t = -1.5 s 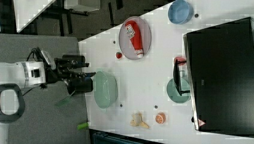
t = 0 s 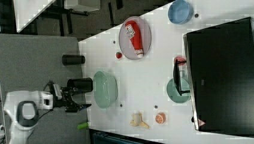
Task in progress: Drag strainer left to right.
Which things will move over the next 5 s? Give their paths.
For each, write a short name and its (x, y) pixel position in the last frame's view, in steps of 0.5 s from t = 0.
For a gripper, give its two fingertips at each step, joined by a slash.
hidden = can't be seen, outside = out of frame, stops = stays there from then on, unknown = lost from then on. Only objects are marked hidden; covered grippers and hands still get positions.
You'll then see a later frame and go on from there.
green oval strainer: (105, 89) (105, 90) (105, 90) (108, 91) (113, 90) (116, 87) (122, 83) (134, 80) (142, 80) (148, 80) (148, 80)
black robot gripper: (85, 91)/(91, 105) (96, 89)/(100, 104) (107, 88)/(109, 103) (112, 85)/(115, 99) (113, 81)/(119, 95) (119, 80)/(123, 96) (126, 78)/(129, 95) (140, 74)/(143, 92) (150, 72)/(154, 91) (150, 71)/(156, 89) (132, 69)/(140, 86)

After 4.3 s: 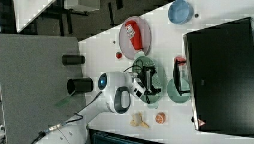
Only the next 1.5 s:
black robot gripper: (156, 72)/(161, 90) (139, 70)/(146, 87) (119, 70)/(128, 86) (84, 84)/(96, 103)

